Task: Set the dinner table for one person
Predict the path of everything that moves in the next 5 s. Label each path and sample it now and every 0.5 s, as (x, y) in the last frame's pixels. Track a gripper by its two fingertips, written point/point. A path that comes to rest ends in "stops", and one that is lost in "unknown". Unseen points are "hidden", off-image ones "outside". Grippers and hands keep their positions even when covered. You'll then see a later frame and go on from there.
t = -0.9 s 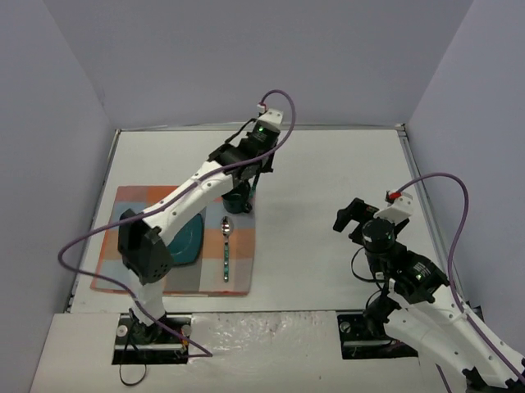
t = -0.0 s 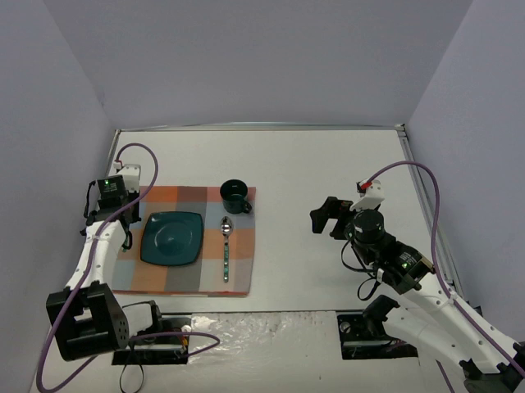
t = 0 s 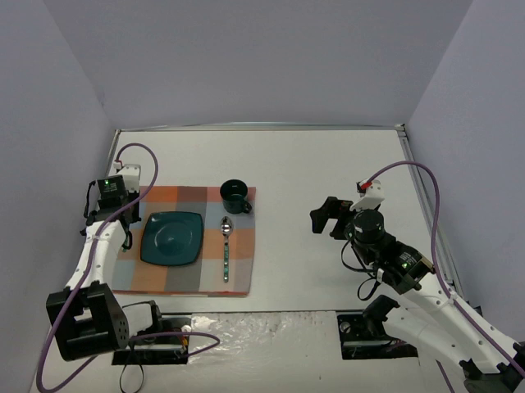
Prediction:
fork with green handle: (130, 219) (124, 221) (123, 227) (123, 233) (122, 238) stops
robot's left gripper: (129, 211)/(131, 211) (124, 214)/(126, 214) (125, 220)/(126, 220) (125, 228)/(126, 228) (125, 232)/(126, 232) (124, 234)/(125, 234) (117, 234)/(128, 235) (81, 201)/(111, 198) (65, 174)/(107, 164) (60, 232)/(104, 220) (81, 242)/(121, 231)
robot's right gripper: (313, 213)/(341, 215) (310, 218)/(338, 217) (310, 220)/(338, 218) (310, 221)/(338, 219) (310, 222)/(338, 220) (310, 222)/(338, 220) (310, 223)/(338, 220) (311, 220)/(340, 217) (334, 200)/(366, 201) (372, 196)/(408, 201) (378, 198)/(415, 204)

